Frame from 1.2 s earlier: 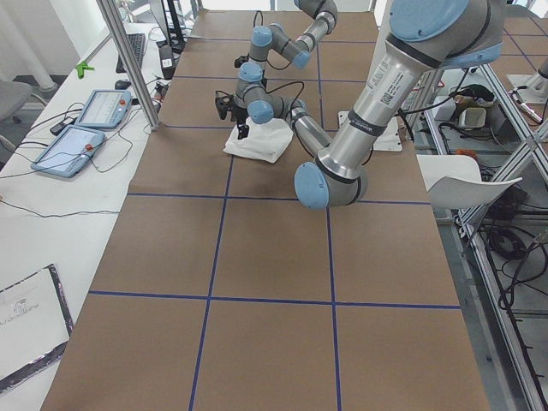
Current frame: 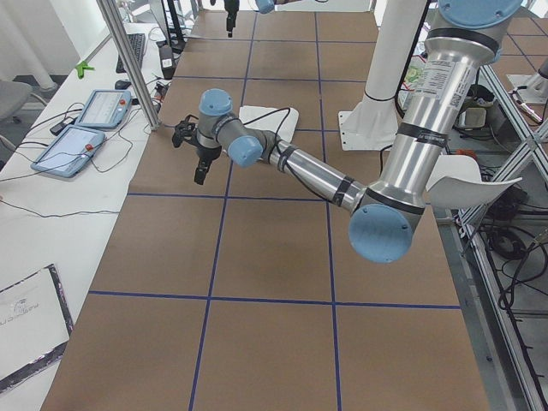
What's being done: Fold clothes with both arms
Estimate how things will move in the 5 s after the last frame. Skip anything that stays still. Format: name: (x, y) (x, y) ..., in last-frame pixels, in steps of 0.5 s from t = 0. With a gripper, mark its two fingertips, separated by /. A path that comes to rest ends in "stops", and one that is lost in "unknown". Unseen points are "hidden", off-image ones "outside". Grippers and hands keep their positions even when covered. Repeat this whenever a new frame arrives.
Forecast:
robot's left gripper: (200, 184)/(209, 164) (203, 242)/(220, 221) (217, 279)/(232, 254) (235, 294)/(246, 267) (240, 300)/(251, 272) (243, 300)/(254, 271) (243, 299)/(255, 270) stops
robot's right gripper: (232, 37)/(235, 28) (248, 15)/(247, 7) (264, 7)/(263, 0) (270, 6)/outside (272, 4)/outside (276, 2)/outside stops

